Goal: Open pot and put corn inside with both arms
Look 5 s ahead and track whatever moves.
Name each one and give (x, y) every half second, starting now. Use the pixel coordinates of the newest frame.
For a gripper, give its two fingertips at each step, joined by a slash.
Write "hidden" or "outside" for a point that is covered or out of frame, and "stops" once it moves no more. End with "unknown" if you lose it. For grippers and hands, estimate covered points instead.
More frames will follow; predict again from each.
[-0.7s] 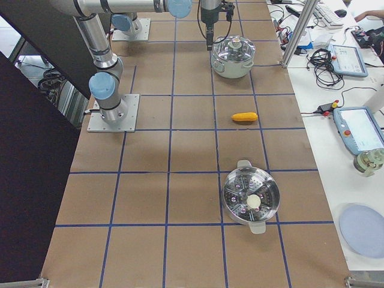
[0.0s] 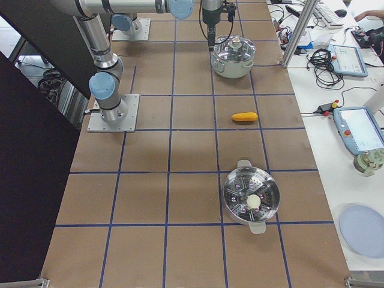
yellow corn cob: (245, 117) (245, 117) (245, 117) (245, 116) (245, 112) (242, 97) (235, 72) (235, 67) (235, 62) (235, 58) (235, 58)
glass pot lid: (234, 47) (234, 47) (234, 47) (234, 47) (234, 47) hidden hidden hidden hidden (231, 30) (231, 30)
right gripper: (211, 52)/(211, 48) (226, 78)/(225, 73) (240, 104)/(239, 98) (249, 120)/(249, 114) (249, 116)/(248, 111) (245, 101)/(244, 96) (238, 76)/(238, 71) (238, 71)/(237, 66) (237, 65)/(237, 61) (236, 59)/(236, 56) (232, 52)/(232, 48)
left gripper: outside outside outside (238, 38)/(237, 34) (238, 41)/(237, 37) (237, 37)/(237, 33) (235, 26)/(235, 23) outside outside outside outside

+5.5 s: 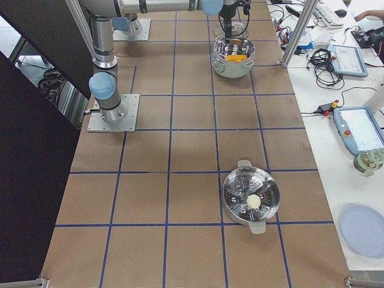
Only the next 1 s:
right gripper: (227, 44)/(227, 40) (216, 47)/(216, 43) (205, 49)/(205, 46)

